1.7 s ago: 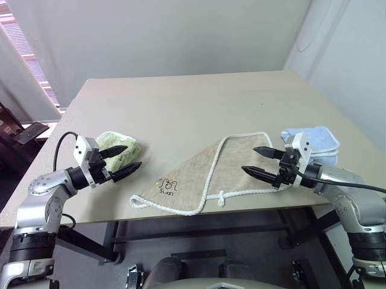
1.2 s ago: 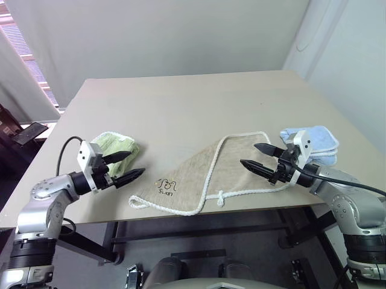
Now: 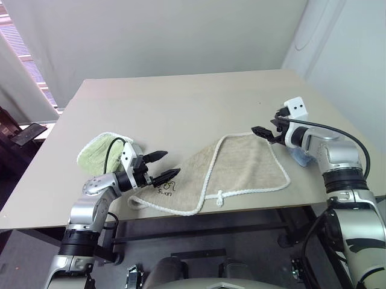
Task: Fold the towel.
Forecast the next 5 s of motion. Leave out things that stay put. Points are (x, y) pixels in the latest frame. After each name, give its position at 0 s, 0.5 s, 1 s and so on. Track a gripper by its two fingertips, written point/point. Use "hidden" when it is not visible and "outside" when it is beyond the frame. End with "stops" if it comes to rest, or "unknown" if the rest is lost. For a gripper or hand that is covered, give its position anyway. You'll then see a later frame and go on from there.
beige towel with white trim: (217, 174) (213, 173) (210, 172) (208, 172) (207, 172) (207, 172) (207, 172) (208, 173) (210, 175) stops
left gripper: (168, 152)/(181, 169) (169, 142)/(182, 159) (166, 135)/(180, 152) (160, 135)/(176, 151) (158, 138)/(174, 154) (157, 139)/(172, 155) (157, 138)/(172, 155) (157, 137)/(172, 153) (157, 138)/(172, 154) stops
right gripper: (270, 121)/(251, 128) (268, 129)/(251, 135) (263, 133)/(246, 139) (256, 135)/(240, 139) (256, 137)/(244, 140) (255, 137)/(246, 141) (254, 139)/(241, 143) (251, 142)/(246, 144) (252, 148)/(248, 149) (255, 151)/(252, 153) (261, 144)/(255, 146)

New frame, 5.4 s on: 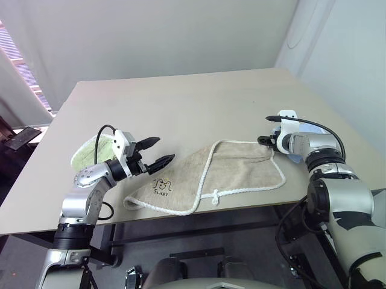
beige towel with white trim: (210, 176) (210, 176) (210, 176) (210, 175) (208, 174) (207, 174) (207, 174) (208, 173) (208, 173) (208, 172) (206, 163)
left gripper: (160, 138)/(175, 155) (159, 141)/(174, 158) (158, 142)/(173, 159) (157, 148)/(171, 166) (172, 168)/(181, 191) (181, 184)/(183, 211) (186, 188)/(186, 212) (195, 188)/(196, 206) (200, 188)/(202, 200) (194, 185)/(195, 187) (169, 140)/(169, 142)
right gripper: (265, 138)/(258, 140) (264, 141)/(256, 143) (265, 143)/(256, 145) (265, 139)/(261, 141) (257, 136)/(255, 137) (251, 135)/(249, 136) (251, 136)/(248, 137) (250, 137)/(248, 138) (250, 138)/(247, 139) (250, 136)/(248, 137) (253, 122)/(251, 123)

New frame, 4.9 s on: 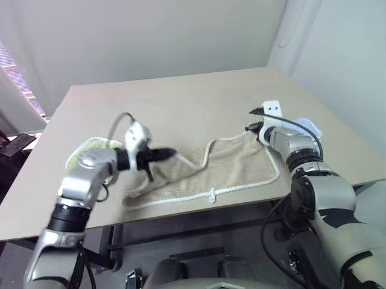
beige towel with white trim: (207, 169) (198, 137) (202, 106) (200, 134) (198, 164) (203, 179) (202, 190) (203, 191) (204, 192) (207, 188) (207, 115)
left gripper: (176, 151)/(176, 153) (138, 97)/(139, 99) (134, 68)/(135, 70) (127, 105)/(128, 107) (123, 145)/(124, 148) (112, 171)/(112, 173) (125, 173)/(126, 175) (127, 171)/(127, 173) (127, 170)/(128, 173) (127, 167)/(128, 169) (127, 76)/(128, 78)
right gripper: (252, 126)/(249, 128) (259, 102)/(257, 103) (267, 63)/(265, 64) (268, 96)/(265, 97) (279, 138)/(277, 140) (285, 161)/(283, 163) (267, 182)/(265, 184) (275, 176)/(269, 185) (273, 181)/(267, 191) (277, 172)/(276, 174) (288, 83)/(286, 85)

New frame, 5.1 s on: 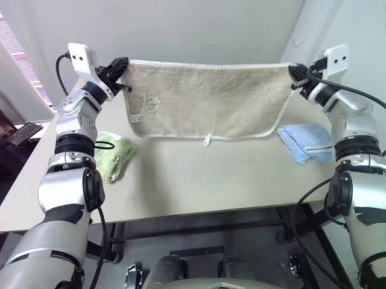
beige towel with white trim: (207, 100) (210, 126) (211, 149) (210, 159) (209, 168) (207, 170) (207, 170) (209, 170) (209, 170) (208, 170) (205, 169)
left gripper: (127, 58)/(128, 60) (138, 107)/(138, 110) (137, 133)/(137, 135) (135, 140)/(136, 142) (133, 147)/(134, 149) (139, 148)/(145, 151) (124, 135)/(141, 143) (145, 141)/(158, 157) (155, 146)/(167, 162) (160, 150)/(172, 166) (161, 151)/(173, 167)
right gripper: (290, 66)/(288, 67) (287, 102)/(286, 103) (285, 128)/(284, 130) (282, 137)/(280, 139) (278, 145)/(276, 147) (268, 144)/(264, 147) (283, 125)/(266, 132) (301, 150)/(296, 137) (295, 174)/(290, 159) (287, 184)/(280, 169) (281, 181)/(272, 165)

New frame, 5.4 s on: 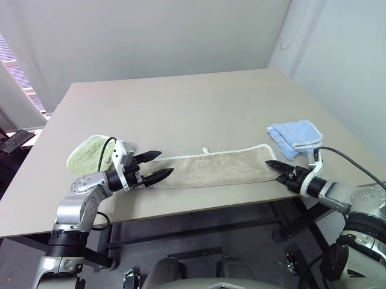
beige towel with white trim: (203, 169) (211, 169) (254, 176) (238, 175) (230, 175) (225, 176) stops
left gripper: (162, 152)/(174, 169) (161, 152)/(173, 169) (161, 151)/(173, 167) (160, 152)/(173, 168) (160, 153)/(172, 170) (160, 155)/(173, 172) (194, 138)/(200, 149) (222, 143)/(224, 148) (235, 159)/(237, 163) (249, 175)/(249, 178) (185, 149)/(195, 157)
right gripper: (276, 179)/(265, 162) (279, 170)/(276, 167) (324, 179)/(322, 178) (288, 167)/(286, 165) (263, 176)/(261, 175) (242, 185)/(240, 184) (270, 157)/(263, 160) (277, 148)/(271, 152) (268, 154)/(264, 157) (260, 160)/(256, 163) (253, 147)/(244, 157)

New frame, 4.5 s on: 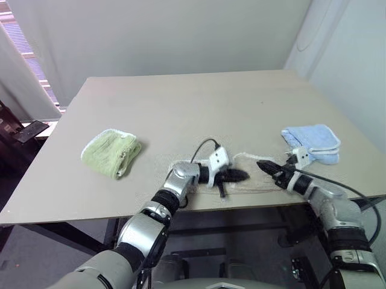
beige towel with white trim: (226, 176) (226, 176) (226, 176) (226, 176) (226, 176) (226, 175) (224, 175) (220, 176) (219, 176) (217, 175) (216, 172)
left gripper: (249, 175)/(249, 178) (185, 149)/(195, 157) (169, 169)/(174, 167) (168, 189)/(176, 181) (174, 195)/(185, 181) (179, 184)/(182, 180) (175, 180)/(177, 178) (171, 185)/(174, 180) (171, 185)/(175, 176) (165, 182)/(166, 179) (168, 165)/(169, 163)
right gripper: (260, 160)/(256, 163) (253, 147)/(244, 157) (251, 141)/(240, 151) (253, 143)/(241, 151) (256, 142)/(243, 149) (259, 141)/(244, 149) (259, 146)/(245, 154) (258, 147)/(245, 155) (260, 148)/(246, 156) (262, 148)/(247, 157) (259, 152)/(247, 163)

